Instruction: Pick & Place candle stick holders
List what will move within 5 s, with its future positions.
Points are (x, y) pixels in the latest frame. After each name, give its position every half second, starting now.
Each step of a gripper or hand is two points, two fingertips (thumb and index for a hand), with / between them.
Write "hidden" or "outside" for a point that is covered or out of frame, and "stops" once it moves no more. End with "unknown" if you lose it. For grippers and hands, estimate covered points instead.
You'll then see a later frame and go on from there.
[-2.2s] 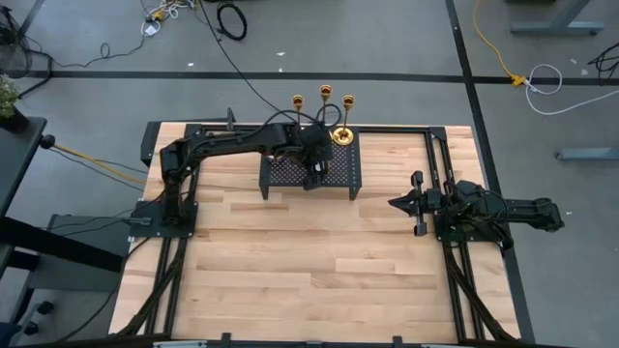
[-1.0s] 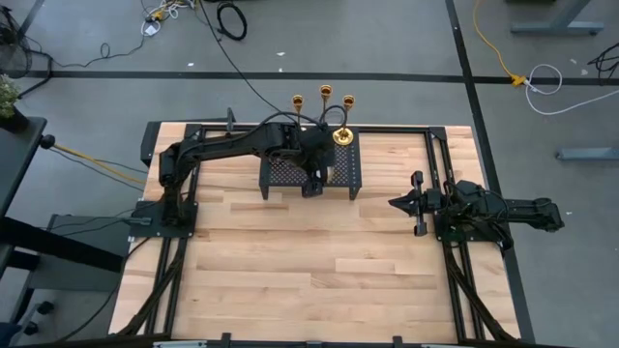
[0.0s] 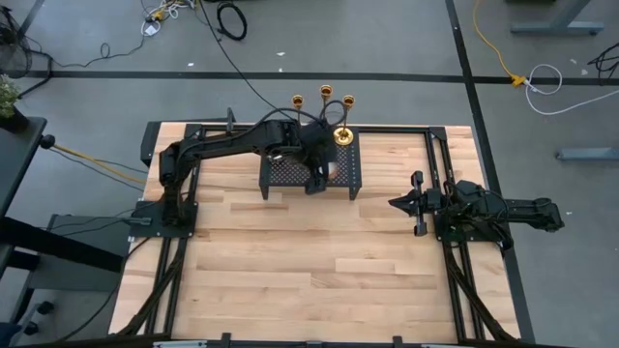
white candle in copper jar: (328, 170) (319, 166) (306, 162) (295, 165) hidden hidden (275, 167) (274, 168) (278, 169) stops
robot's left gripper: (327, 160)/(329, 180) (329, 151)/(332, 172) (306, 153)/(310, 173) (294, 155)/(298, 174) (281, 152)/(285, 171) (281, 155)/(285, 174) (280, 154)/(284, 174) (270, 161)/(275, 180) (281, 164)/(281, 184) stops

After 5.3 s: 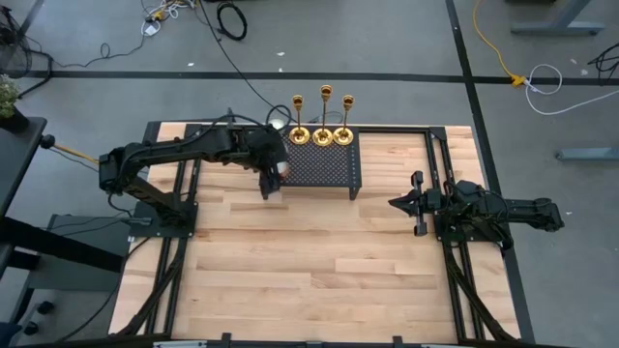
robot's left gripper: (279, 159)/(283, 178) (269, 166)/(282, 178) (270, 167)/(286, 175) (269, 165)/(285, 173) (268, 164)/(286, 173) (265, 162)/(283, 174) (267, 156)/(285, 169) (286, 144)/(298, 162) (284, 145)/(292, 158) (264, 154)/(267, 162) (253, 154)/(254, 156)

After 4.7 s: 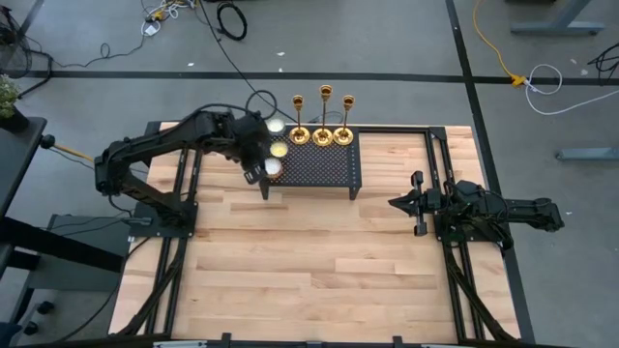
human hand: outside outside outside outside outside outside outside (173, 345)/(149, 341) (199, 338)/(167, 328) stops
robot's left gripper: (255, 154)/(258, 160) (251, 155)/(251, 155) (254, 158)/(254, 158) (259, 164)/(259, 164) (265, 165)/(265, 165) (255, 149)/(255, 149) (256, 118)/(256, 119) (258, 108)/(258, 108) (271, 115)/(271, 115) (273, 116)/(273, 116) (276, 119)/(276, 119)

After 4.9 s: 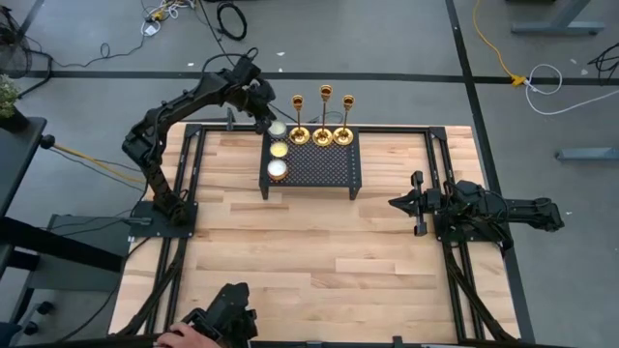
robot's left gripper: (276, 119)/(276, 119) (277, 124)/(277, 124) (274, 121)/(274, 121) (280, 122)/(280, 122) (291, 115)/(291, 116) (294, 110)/(296, 122) (299, 109)/(300, 120) (302, 108)/(304, 118) (303, 109)/(304, 115) (303, 111)/(304, 113) (305, 107)/(305, 109)

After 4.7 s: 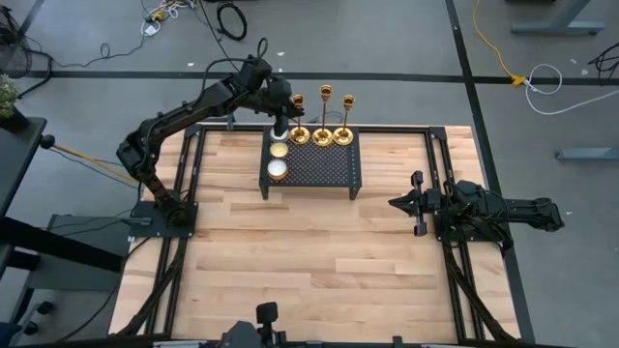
gold candlestick holder: (299, 122) (301, 115) (299, 108) (301, 126) (312, 149) (317, 152) (333, 153) (342, 148) (345, 146) (345, 144) (348, 149)
robot's left gripper: (304, 111)/(304, 113) (305, 106)/(305, 108) (302, 99)/(303, 101) (306, 117)/(306, 119) (314, 139)/(314, 141) (323, 144)/(322, 145) (338, 144)/(338, 145) (346, 138)/(346, 140) (351, 137)/(352, 139) (351, 134)/(351, 136) (354, 138)/(354, 140)

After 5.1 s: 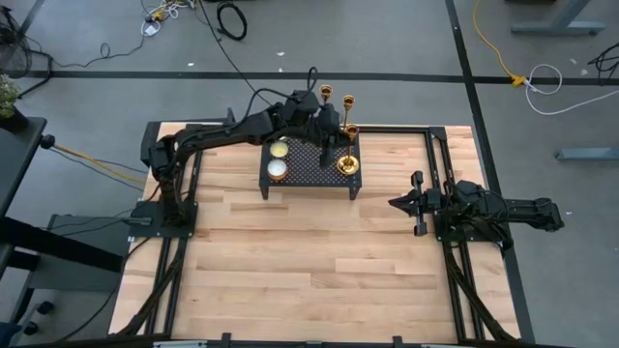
robot's left gripper: (355, 140)/(355, 142) (356, 144)/(357, 145) (356, 149)/(356, 150) (357, 152)/(357, 154) (357, 152)/(357, 154) (357, 149)/(358, 151) (356, 142)/(356, 144) (353, 133)/(354, 135) (352, 132)/(353, 134) stops

